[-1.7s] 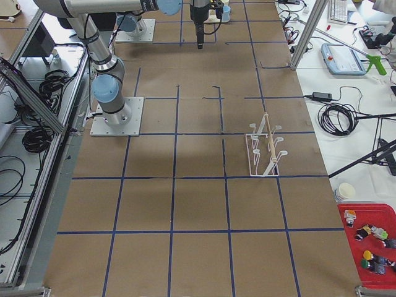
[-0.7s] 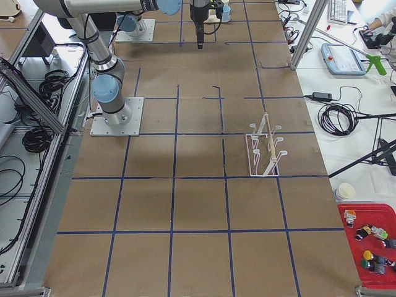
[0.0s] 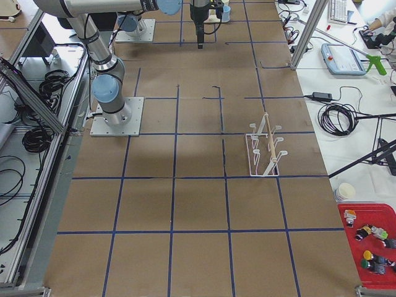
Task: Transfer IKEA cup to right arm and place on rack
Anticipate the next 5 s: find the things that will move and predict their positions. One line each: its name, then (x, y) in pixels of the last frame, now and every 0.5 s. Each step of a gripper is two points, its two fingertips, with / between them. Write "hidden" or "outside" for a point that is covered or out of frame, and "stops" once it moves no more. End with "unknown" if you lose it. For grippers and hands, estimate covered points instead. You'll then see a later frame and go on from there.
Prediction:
light blue cup: (226, 14) (226, 14) (226, 14) (226, 14) (226, 14) (226, 14) (226, 14) (226, 14) (226, 9) (227, 4) (232, 2)
robot's left gripper: outside outside outside outside/(226, 1) (226, 5)/(226, 12) (225, 11)/(225, 17) (224, 12)/(225, 18) (224, 14)/(225, 17) (225, 14)/(225, 14) (226, 6)/(226, 6) outside

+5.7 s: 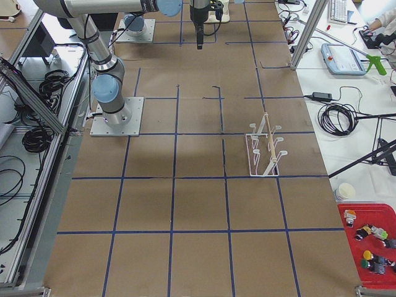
light blue cup: (239, 0) (245, 1) (249, 3) (246, 8) (244, 12) (242, 16) (239, 20) stops
robot's left gripper: outside (244, 3)/(244, 3) (246, 2)/(246, 2) (243, 5)/(243, 5) (238, 13)/(237, 13) (237, 14)/(237, 14) (235, 20)/(235, 20) (232, 22)/(232, 22) stops
robot's right gripper: (199, 37)/(200, 49) (201, 35)/(202, 48) (209, 32)/(210, 45) (218, 16)/(220, 32) outside/(221, 14) outside/(216, 15) (225, 0)/(221, 19) (231, 16)/(226, 32) (234, 26)/(228, 42) (239, 25)/(231, 39) (242, 22)/(234, 36)

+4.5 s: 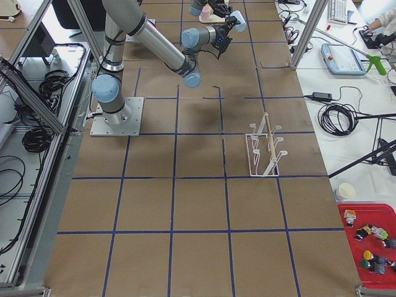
light blue cup: (238, 22) (238, 22) (238, 22) (238, 22) (238, 22) (238, 22) (238, 22) (238, 22) (239, 22) (247, 26) (255, 31)
robot's left gripper: (232, 22)/(232, 22) (232, 22)/(232, 22) (232, 22)/(232, 22) (232, 22)/(231, 22) (232, 22)/(232, 22) (232, 22)/(232, 22) (232, 21)/(232, 21) (233, 21)/(232, 21) (236, 18)/(227, 19) (237, 8)/(226, 9) outside
robot's right gripper: (240, 24)/(232, 38) (243, 22)/(235, 36) (243, 22)/(235, 35) (244, 19)/(236, 32) (244, 19)/(236, 32) (243, 17)/(235, 30) (243, 17)/(236, 29) (244, 18)/(238, 28) (244, 18)/(238, 28) (246, 17)/(240, 27) (259, 24)/(256, 37)

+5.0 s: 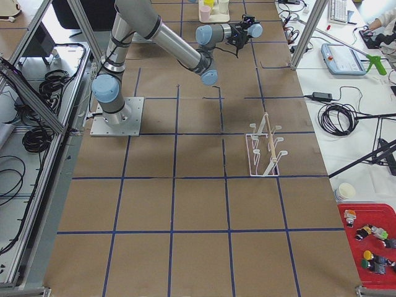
light blue cup: (254, 30) (263, 50) (273, 70) (282, 91) (286, 103) (290, 113) (286, 117) (283, 122) (280, 128) (277, 132) (277, 132)
robot's left gripper: outside outside outside outside outside/(232, 0) outside outside stops
robot's right gripper: (259, 24)/(255, 36) (267, 38)/(267, 51) (276, 61)/(280, 72) (284, 84)/(288, 95) (295, 101)/(298, 113) (294, 108)/(297, 119) (290, 111)/(292, 123) (286, 114)/(289, 126) (284, 116)/(286, 127) (282, 114)/(285, 130) (286, 107)/(289, 123)

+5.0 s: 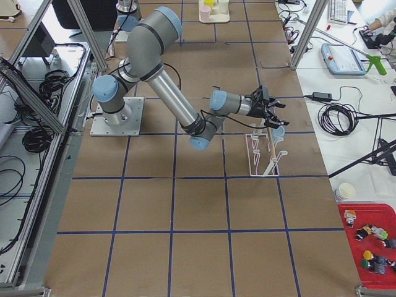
robot's left gripper: outside outside outside outside outside (206, 0)/(206, 7) (205, 4)/(206, 10) (205, 10)/(205, 16) (204, 13)/(204, 19) (204, 14)/(204, 18) (205, 13)/(205, 13)
robot's right gripper: (286, 107)/(289, 124) (289, 94)/(293, 110) (284, 62)/(291, 77) (267, 28)/(277, 43) (260, 15)/(264, 34) (258, 8)/(258, 28) (259, 6)/(257, 26) stops

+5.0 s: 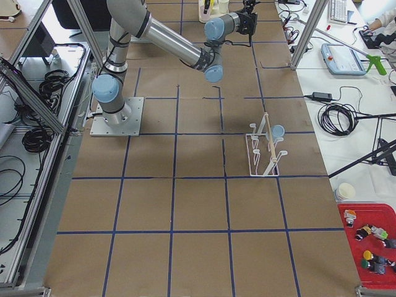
pink cup: (205, 9) hidden hidden hidden hidden hidden hidden hidden (252, 2) (248, 8) (245, 12)
robot's left gripper: (205, 14)/(205, 14) (208, 3)/(208, 3) outside outside outside outside outside outside (243, 2)/(243, 2) (240, 9)/(240, 9) (237, 18)/(236, 19)
robot's right gripper: (258, 4)/(256, 23) (259, 4)/(256, 23) (259, 2)/(256, 22) (258, 3)/(255, 21) (254, 6)/(251, 24) (252, 6)/(248, 23) (251, 7)/(248, 24) (251, 7)/(248, 25) (251, 9)/(248, 26) (248, 15)/(244, 31) (245, 16)/(241, 33)

